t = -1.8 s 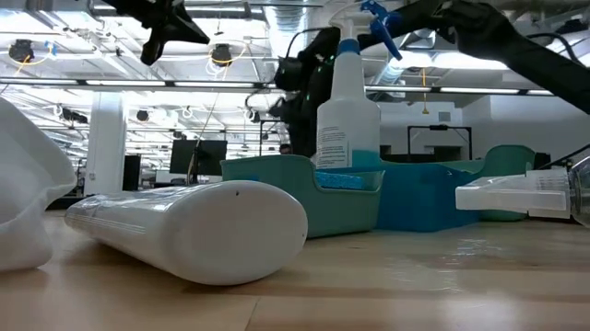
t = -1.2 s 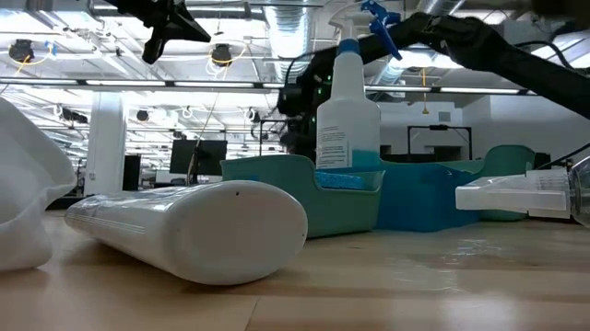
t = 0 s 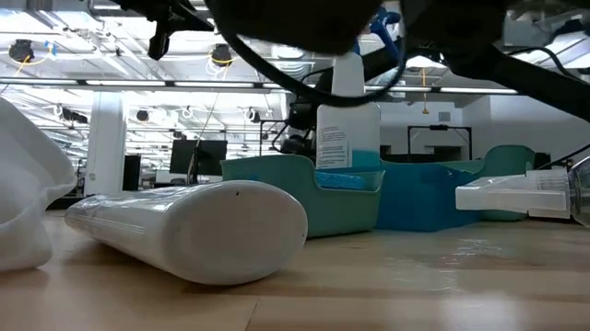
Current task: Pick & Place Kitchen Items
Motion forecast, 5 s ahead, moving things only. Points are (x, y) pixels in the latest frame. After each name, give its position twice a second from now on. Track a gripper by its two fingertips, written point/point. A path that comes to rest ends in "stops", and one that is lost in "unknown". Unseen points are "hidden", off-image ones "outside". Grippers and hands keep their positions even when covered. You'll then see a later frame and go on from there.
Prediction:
robot's left gripper: (214, 30)/(214, 30) outside outside outside outside outside outside outside outside (263, 13)/(263, 13) (316, 146)/(316, 146)
robot's right gripper: (303, 190)/(321, 195) (304, 192)/(323, 196) (303, 192)/(320, 196) (321, 196)/(332, 196) (318, 203)/(325, 203) (319, 203)/(325, 203) (304, 200)/(313, 201) (276, 180)/(285, 183) (282, 131)/(286, 134) (358, 25)/(358, 25) outside

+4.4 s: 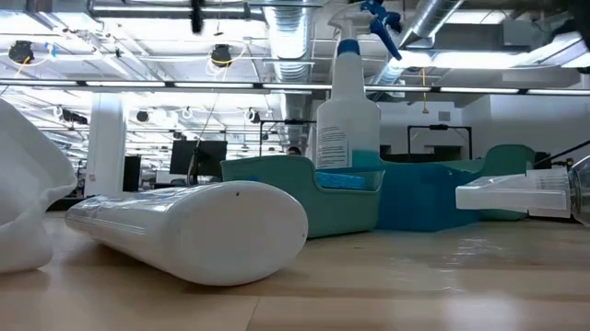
white oval plastic bottle: (188, 231) (188, 231) (188, 231) (186, 230) (182, 227) (175, 225) (156, 227) (152, 227) (152, 227) (152, 227) hidden
robot's left gripper: outside (310, 130)/(310, 130) (326, 177)/(326, 177) (321, 192)/(321, 192) (319, 193)/(319, 193) (310, 198)/(310, 198) (293, 197)/(293, 197) (344, 159)/(344, 159) (341, 148)/(341, 148) (323, 147)/(323, 147) (318, 141)/(318, 141)
robot's right gripper: (345, 45)/(345, 45) outside outside outside outside outside outside outside stops

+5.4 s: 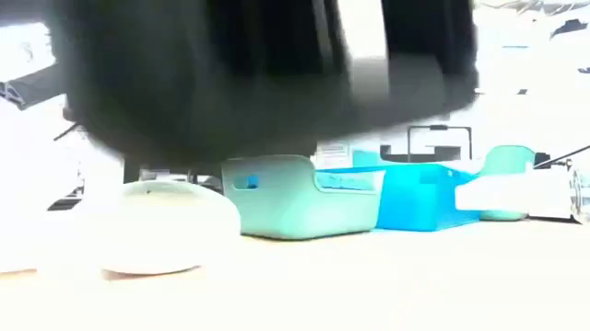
robot's left gripper: (318, 138)/(318, 138) (312, 140)/(312, 140) (300, 177)/(300, 177) (303, 197)/(303, 197) (299, 200)/(299, 200) (283, 207)/(283, 207) (258, 205)/(258, 205) (276, 179)/(276, 178) (262, 189)/(272, 184) (249, 206)/(258, 201) (238, 210)/(248, 207)

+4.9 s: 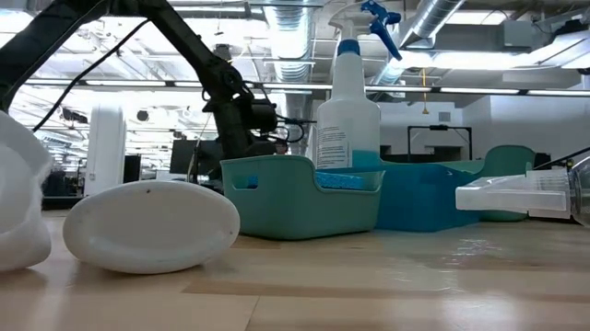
blue sponge: hidden hidden hidden hidden hidden hidden (229, 184) (251, 122) (241, 79) (224, 76) (243, 75)
robot's left gripper: (245, 206)/(255, 202) (211, 197)/(220, 195) (220, 181)/(232, 176) (218, 211)/(235, 204) (223, 214)/(235, 209) (234, 212)/(235, 212) (218, 186)/(218, 186) (229, 133)/(229, 133) (229, 97)/(229, 97) (224, 83)/(224, 83) (260, 69)/(260, 69)

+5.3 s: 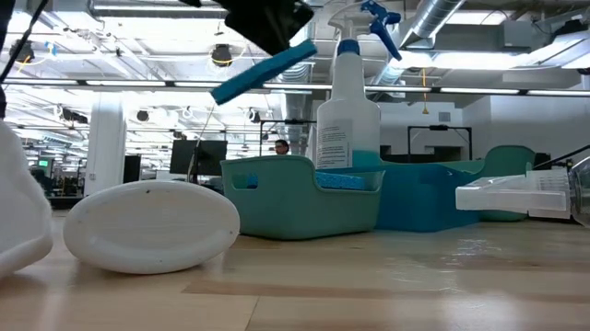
blue sponge: (264, 72) (303, 75) (299, 110) (295, 132) (296, 137) (298, 140) (304, 157) (307, 164) stops
robot's left gripper: (285, 62)/(285, 62) (319, 62)/(319, 62) (320, 98)/(320, 98) (321, 115)/(321, 115) (319, 119)/(318, 119) (319, 119)/(318, 119) (321, 118)/(316, 118) (327, 104)/(318, 103) (317, 51)/(310, 47) (256, 27)/(253, 18) outside

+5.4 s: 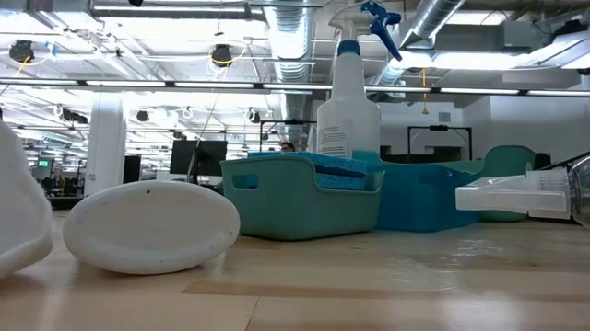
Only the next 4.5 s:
robot's right gripper: outside outside outside outside/(495, 6) outside/(541, 18) (525, 12)/(544, 52) (518, 87)/(534, 116) (537, 142)/(551, 166) (534, 154)/(539, 180) (559, 182)/(561, 203)

